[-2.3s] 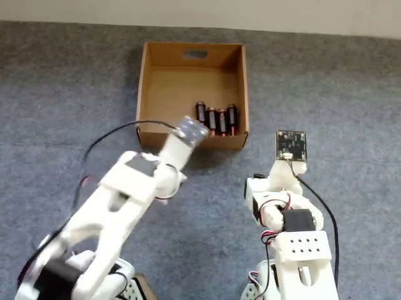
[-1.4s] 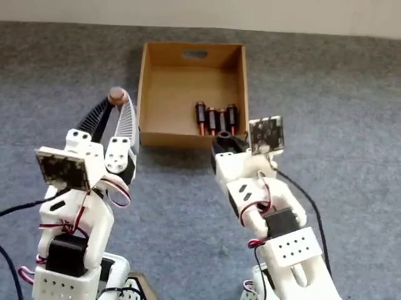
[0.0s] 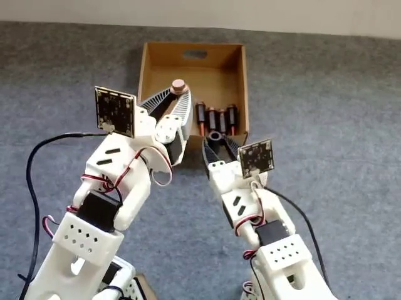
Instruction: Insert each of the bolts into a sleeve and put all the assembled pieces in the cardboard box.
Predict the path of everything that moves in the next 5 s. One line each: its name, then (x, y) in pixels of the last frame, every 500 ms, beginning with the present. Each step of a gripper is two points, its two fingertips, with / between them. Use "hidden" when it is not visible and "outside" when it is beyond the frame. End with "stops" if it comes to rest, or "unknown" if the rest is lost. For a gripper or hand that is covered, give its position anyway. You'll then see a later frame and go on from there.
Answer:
copper-coloured bolt: (179, 92) (194, 98) (203, 101) (206, 103) (206, 103) (216, 108) (223, 111) (221, 110) (221, 110) (229, 115) (220, 109)
left gripper: (172, 91)/(187, 89) (187, 96)/(203, 96) (195, 99)/(211, 100) (198, 100)/(214, 101) (198, 100)/(216, 100) (208, 104)/(226, 107) (215, 106)/(232, 110) (213, 105)/(230, 109) (213, 105)/(230, 109) (221, 109)/(238, 114) (212, 104)/(229, 108)

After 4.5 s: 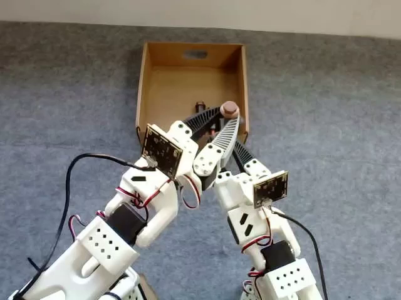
copper-coloured bolt: (229, 115) (220, 109) (221, 111) (223, 117) (221, 121) (220, 122) (223, 125) (222, 131) hidden hidden hidden
left gripper: (221, 109)/(238, 114) (212, 104)/(229, 108) (213, 106)/(230, 110) (215, 111)/(232, 115) (214, 114)/(229, 119) (212, 115)/(228, 121) (216, 118)/(232, 124) (212, 120)/(236, 128) (206, 116)/(226, 127) (199, 113)/(224, 124) (156, 130)/(176, 136)

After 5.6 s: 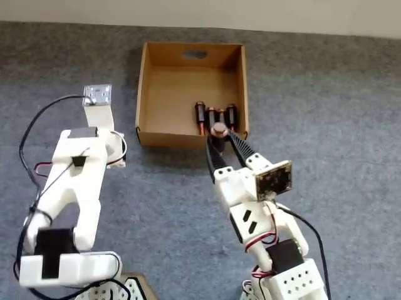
copper-coloured bolt: (219, 139) (212, 107) (199, 106) (187, 117) hidden hidden hidden hidden hidden (184, 120) (184, 120)
black hexagonal sleeve: (218, 141) (212, 107) hidden hidden hidden hidden hidden hidden hidden (183, 118) (183, 118)
left gripper: (104, 150)/(119, 151) (105, 157)/(118, 158) (106, 158)/(118, 159) (106, 159)/(118, 160) (106, 159)/(118, 160) (106, 159)/(118, 160) (106, 159)/(118, 160) (106, 159)/(118, 160) (106, 159)/(118, 160) (106, 159)/(118, 160) (104, 162)/(117, 163)
right gripper: (209, 137)/(228, 132) (200, 104)/(221, 99) (190, 104)/(208, 100) (181, 115)/(196, 112) (179, 119)/(192, 116) (178, 120)/(191, 117) (177, 120)/(191, 117) (176, 120)/(192, 116) (175, 119)/(193, 115) (192, 100)/(210, 97) (199, 93)/(218, 88)

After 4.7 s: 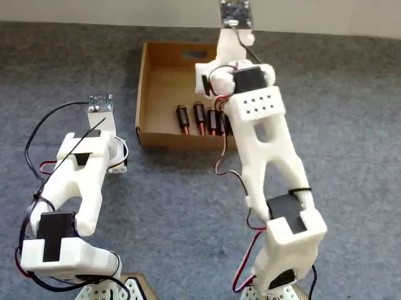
left gripper: (106, 159)/(118, 160) (103, 164)/(116, 166) (101, 179)/(112, 179) (100, 188)/(110, 188) (100, 194)/(109, 194) (100, 200)/(108, 200) (102, 218)/(109, 215) (103, 222)/(109, 219) (102, 222)/(109, 220) (101, 225)/(107, 223) (104, 227)/(110, 225)
right gripper: (204, 89)/(221, 86) (197, 95)/(216, 90) (205, 129)/(221, 127) (211, 155)/(223, 153) (215, 176)/(224, 174) (219, 196)/(225, 194) (219, 197)/(225, 195) (221, 196)/(228, 194) (234, 191)/(240, 188) (245, 188)/(251, 186) (249, 187)/(255, 185)

